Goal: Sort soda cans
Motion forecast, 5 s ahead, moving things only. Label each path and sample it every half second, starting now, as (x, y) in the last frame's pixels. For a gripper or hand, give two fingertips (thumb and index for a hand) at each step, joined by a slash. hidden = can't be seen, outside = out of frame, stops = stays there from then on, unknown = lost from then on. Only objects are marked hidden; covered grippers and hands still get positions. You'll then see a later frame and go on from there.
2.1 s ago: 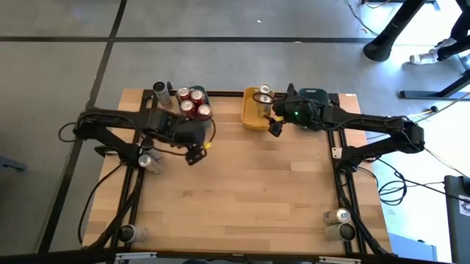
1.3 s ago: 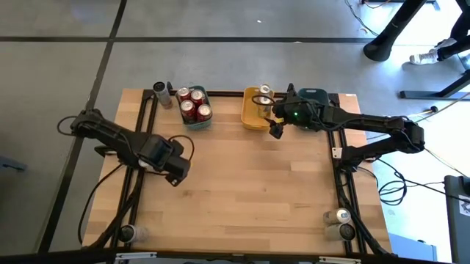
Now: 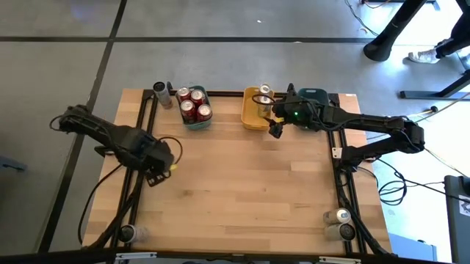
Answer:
gold soda can: hidden hidden hidden hidden hidden hidden hidden hidden (158, 166) (174, 154) (202, 134)
robot's left gripper: (151, 163)/(156, 174) (140, 163)/(147, 171) (141, 159)/(148, 167) (141, 160)/(149, 167) (143, 157)/(152, 167) (143, 153)/(154, 166) (141, 154)/(152, 167) (143, 158)/(152, 170) (150, 164)/(156, 172) (167, 157)/(173, 166) (199, 142)/(205, 151)
robot's right gripper: (264, 117)/(272, 104) (264, 119)/(271, 105) (263, 119)/(270, 105) (263, 119)/(270, 105) (263, 119)/(270, 105) (263, 120)/(270, 106) (263, 121)/(270, 107) (262, 122)/(269, 108) (262, 124)/(269, 110) (266, 145)/(269, 129) (268, 151)/(271, 136)

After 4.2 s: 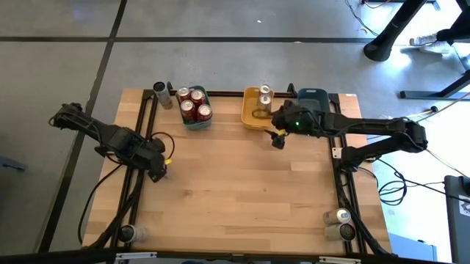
gold soda can: (158, 166) (185, 146) (213, 126) (237, 107) (245, 93) (249, 89) (251, 92) (251, 93) (257, 102) (260, 104) (258, 99)
robot's left gripper: (155, 163)/(161, 171) (178, 153)/(183, 162) (210, 129)/(216, 139) (227, 97)/(233, 106) (233, 85)/(239, 94) (235, 88)/(241, 95) (241, 91)/(247, 98) (241, 91)/(247, 99) (248, 99)/(252, 109) (251, 98)/(255, 109) (255, 93)/(259, 104)
robot's right gripper: (264, 130)/(269, 116) (266, 148)/(269, 132) (269, 151)/(272, 137) (280, 146)/(284, 131) (283, 144)/(287, 128) (281, 145)/(285, 130) (280, 144)/(284, 129) (278, 140)/(283, 125) (276, 113)/(279, 109) (268, 114)/(268, 114) (267, 115)/(267, 115)

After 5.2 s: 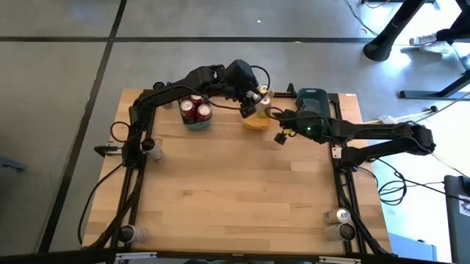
robot's left gripper: (250, 90)/(255, 100) (247, 83)/(253, 90) (247, 85)/(253, 92) (246, 89)/(253, 97) (245, 87)/(253, 97) (242, 90)/(248, 102) (234, 112)/(240, 125) (234, 121)/(239, 134) stops
robot's right gripper: (273, 114)/(273, 114) (281, 115)/(281, 115) (281, 120)/(281, 120) (281, 122)/(282, 122) (281, 122)/(282, 122) (282, 127)/(282, 126) (296, 149)/(296, 149) (317, 186)/(317, 186) (335, 203)/(335, 203) (338, 210)/(353, 198) (340, 215)/(353, 204)

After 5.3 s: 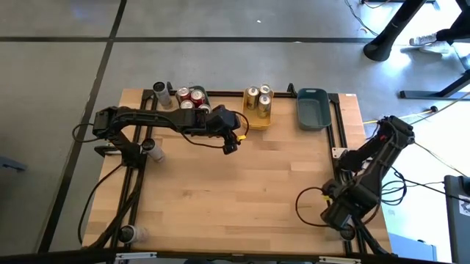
gold soda can: hidden hidden hidden hidden hidden hidden hidden (254, 160) (253, 157) (254, 141) (255, 117)
robot's left gripper: (236, 123)/(240, 137) (236, 123)/(240, 137) (235, 124)/(239, 137) (235, 124)/(239, 137) (235, 124)/(239, 137) (237, 128)/(240, 142) (245, 140)/(247, 154) (241, 144)/(244, 157) (241, 145)/(244, 158) (239, 142)/(241, 156) (225, 123)/(230, 137)
robot's right gripper: (338, 216)/(351, 205) (337, 218)/(350, 207) (336, 223)/(348, 211) (339, 221)/(346, 212) (326, 214)/(333, 205) (303, 189)/(308, 180) (278, 168)/(282, 158) (264, 166)/(266, 155) (256, 161)/(259, 149) (251, 148)/(254, 136) (254, 113)/(260, 104)

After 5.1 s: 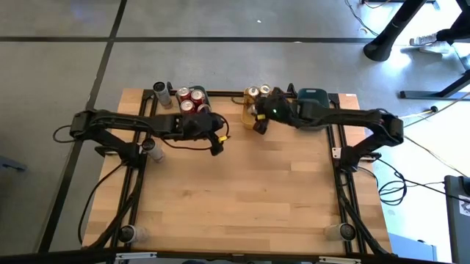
gold soda can: (252, 98) (252, 98) (252, 98) (252, 98) (252, 98) (252, 98) (252, 98) (249, 98) (242, 98) (232, 97) (227, 97)
gold soda can: (255, 111) (252, 107) (252, 108) (252, 108) (252, 108) (252, 108) (251, 108) (249, 108) (243, 108) (232, 108) (228, 108)
gold soda can: (264, 95) hidden hidden hidden hidden (264, 95) (264, 95) (261, 96) (253, 95) (242, 95) (238, 95)
gold soda can: hidden hidden hidden hidden hidden (264, 106) (262, 106) (260, 105) (254, 105) (243, 104) (239, 104)
yellow plastic bin: (257, 109) (257, 109) (257, 109) (257, 109) (257, 109) (257, 109) (257, 109) (254, 108) (247, 108) (237, 108) (233, 108)
human hand: outside outside outside outside outside outside (283, 247)/(307, 245) (285, 253)/(297, 241) (279, 252)/(289, 238) (267, 250)/(277, 235) (267, 250)/(279, 235)
robot's right gripper: (253, 111)/(258, 102) (251, 107)/(256, 99) (248, 109)/(255, 98) (254, 107)/(260, 95) (278, 107)/(284, 95) (282, 113)/(286, 101) (275, 115)/(279, 104) (267, 114)/(270, 103) (260, 113)/(263, 102) (249, 114)/(251, 103) (248, 109)/(251, 98)

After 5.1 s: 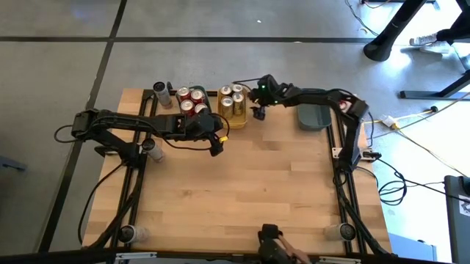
human hand: (268, 250)/(280, 235) (286, 261)/(301, 254) outside outside outside outside outside outside outside outside outside
robot's left gripper: (223, 125)/(228, 138) (212, 115)/(219, 127) (171, 78)/(185, 84) (164, 71)/(181, 78) (161, 73)/(179, 78) (153, 76)/(171, 81) (154, 82)/(171, 87) (154, 85)/(171, 91) (156, 87)/(173, 93) (152, 83)/(169, 88) (151, 84)/(168, 90)
robot's right gripper: (250, 108)/(253, 97) (265, 116)/(268, 104) (259, 132)/(261, 120) (256, 139)/(257, 126) stops

